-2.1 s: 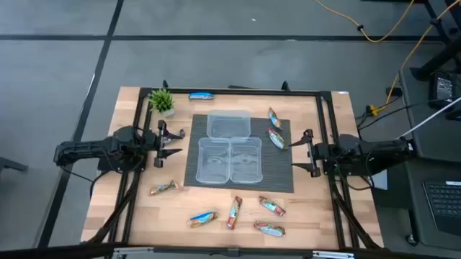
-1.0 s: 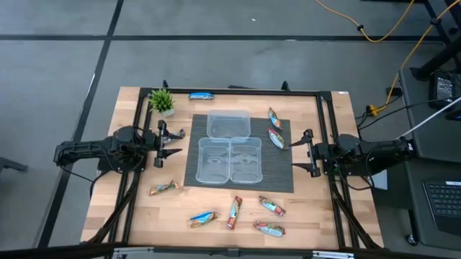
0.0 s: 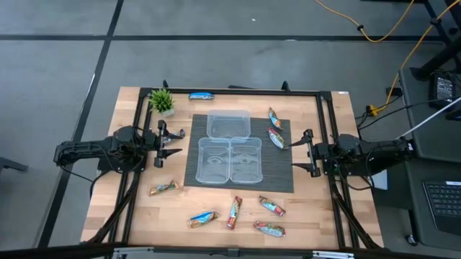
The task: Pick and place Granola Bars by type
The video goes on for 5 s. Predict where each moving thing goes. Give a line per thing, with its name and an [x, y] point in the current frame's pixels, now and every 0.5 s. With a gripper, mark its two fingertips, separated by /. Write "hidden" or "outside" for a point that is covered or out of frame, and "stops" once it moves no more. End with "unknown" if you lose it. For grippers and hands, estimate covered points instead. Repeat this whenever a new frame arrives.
dark blue granola bar: [171, 138] [171, 138] [171, 138] [171, 138] [171, 138] [171, 138] [171, 138] [173, 139] [176, 122] [179, 91] [199, 74]
robot's left gripper: [184, 140]/[183, 150] [184, 140]/[183, 150] [170, 112]/[171, 120] [148, 83]/[151, 90] [159, 96]/[164, 101] [167, 139]/[176, 145] [168, 135]/[178, 142] [172, 137]/[180, 143] [180, 143]/[180, 143] [190, 95]/[190, 95] [214, 63]/[214, 63]
robot's right gripper: [291, 164]/[288, 147] [299, 158]/[295, 140] [301, 156]/[296, 139] [315, 148]/[306, 133] [320, 145]/[311, 129] [318, 141]/[310, 126] [317, 139]/[309, 124] stops

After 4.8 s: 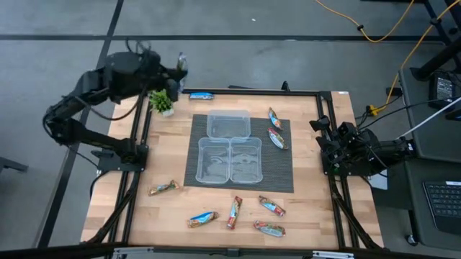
dark blue granola bar: [181, 73] [226, 76] [220, 112] [226, 124] [231, 135] stops
green and brown granola bar: [164, 188] [164, 188] [164, 188] [164, 188] [164, 188] [164, 188] [164, 188] [164, 188] [164, 188] [169, 189] [182, 166]
robot's left gripper: [188, 71]/[188, 71] [232, 77]/[232, 77] [223, 114]/[224, 114] [228, 118]/[229, 120] [225, 112]/[229, 119] [188, 133]/[190, 140] [164, 166]/[167, 173] [160, 186]/[164, 194] [161, 189]/[165, 196] [167, 194]/[167, 194] [198, 175]/[198, 175]

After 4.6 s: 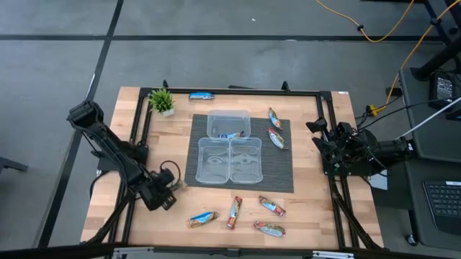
green and brown granola bar: [171, 189] [185, 161] [198, 132] [206, 131] [211, 147] [214, 161] stops
robot's left gripper: [173, 194]/[174, 195] [201, 162]/[201, 162] [200, 129]/[200, 129] [215, 118]/[215, 118] [217, 153]/[218, 153] [212, 164]/[213, 165] [214, 171]/[217, 177] [189, 208]/[186, 216] [193, 219]/[192, 229] [200, 218]/[203, 231] [207, 209]/[211, 221]

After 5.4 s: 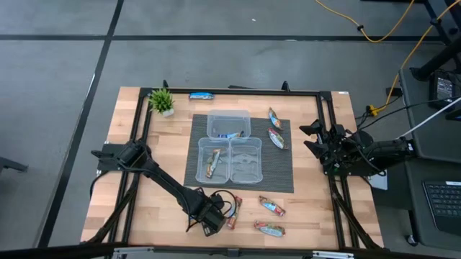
blue and orange granola bar: [203, 218] [203, 211] [213, 185] [200, 158] [202, 142] [212, 158] [220, 162] stops
robot's left gripper: [206, 209]/[210, 218] [207, 217]/[208, 218] [218, 180]/[218, 181] [207, 147]/[208, 148] [209, 138]/[209, 139] [219, 155]/[219, 156] [220, 152]/[224, 157] [230, 168]/[232, 176] [228, 195]/[232, 203] [232, 215]/[238, 221] [232, 210]/[238, 216]

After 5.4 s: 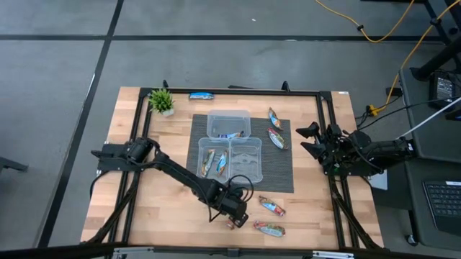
red granola bar: [234, 212] [234, 212] [234, 212] [233, 212] [229, 210] [235, 207] [240, 188] [233, 144] [244, 148] [251, 156] [253, 162]
robot's left gripper: [233, 209]/[239, 215] [237, 210]/[243, 216] [232, 205]/[242, 213] [229, 204]/[240, 212] [226, 203]/[231, 206] [238, 213]/[238, 214] [238, 171]/[239, 172] [237, 135]/[237, 136] [246, 132]/[246, 133] [254, 158]/[254, 159] [258, 158]/[258, 159]

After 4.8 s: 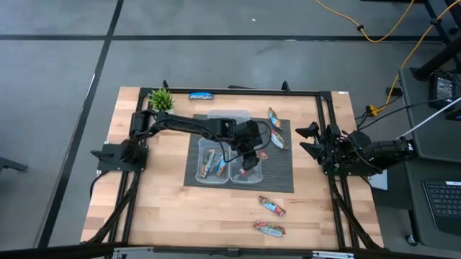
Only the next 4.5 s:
robot's left gripper: [259, 160]/[259, 161] [257, 155]/[258, 157] [254, 150]/[258, 156] [252, 131]/[254, 138] [217, 123]/[219, 132] [184, 107]/[186, 114] [195, 119]/[196, 126] [196, 124]/[196, 131] stops
robot's right gripper: [300, 143]/[296, 130] [299, 143]/[296, 130] [299, 143]/[296, 130] [299, 143]/[296, 130] [302, 144]/[298, 129] [308, 141]/[307, 124] [298, 166]/[293, 150] [284, 194]/[285, 179] [276, 210]/[282, 197] [275, 210]/[283, 198]

